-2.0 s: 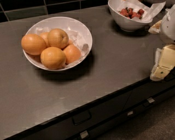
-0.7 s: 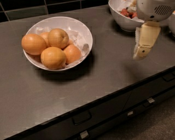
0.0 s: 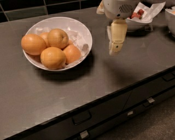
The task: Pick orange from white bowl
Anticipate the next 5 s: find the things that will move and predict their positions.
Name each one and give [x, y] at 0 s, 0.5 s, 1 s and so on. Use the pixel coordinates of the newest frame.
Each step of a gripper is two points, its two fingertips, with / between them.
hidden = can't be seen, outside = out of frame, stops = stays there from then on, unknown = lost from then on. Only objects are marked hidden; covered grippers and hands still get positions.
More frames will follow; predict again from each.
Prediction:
robot gripper: [113, 54]/[98, 12] [108, 51]/[93, 10] [97, 48]/[80, 10] [84, 46]/[65, 12] [76, 45]/[56, 12] [71, 45]/[52, 14] [65, 45]/[49, 21] [62, 44]/[46, 21] [58, 43]/[42, 21] [60, 46]/[44, 24] [62, 49]/[47, 28]

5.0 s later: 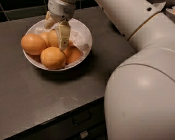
robot gripper: [62, 49]/[47, 28] [63, 50]/[48, 31] [63, 50]/[48, 31] [62, 50]/[48, 31] [62, 50]/[48, 31] [62, 50]/[48, 31] [62, 50]/[48, 31] [63, 50]/[47, 28] [66, 51]/[46, 25] [65, 51]/[46, 22] [65, 52]/[49, 26]

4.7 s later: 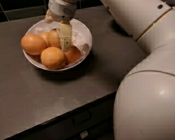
robot gripper: [66, 51]/[47, 22] [64, 53]/[50, 28] [64, 52]/[52, 29] [66, 49]/[53, 27] [67, 47]/[55, 26] [66, 45]/[54, 25] [65, 43]/[53, 23] [63, 45]/[53, 28] [63, 47]/[53, 31] stops

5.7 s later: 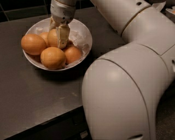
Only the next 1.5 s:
orange: [58, 39] [59, 37] [60, 36] [61, 34]
robot gripper: [61, 48]/[52, 33] [62, 47]/[53, 30] [63, 46]/[54, 28] [64, 46]/[55, 26]

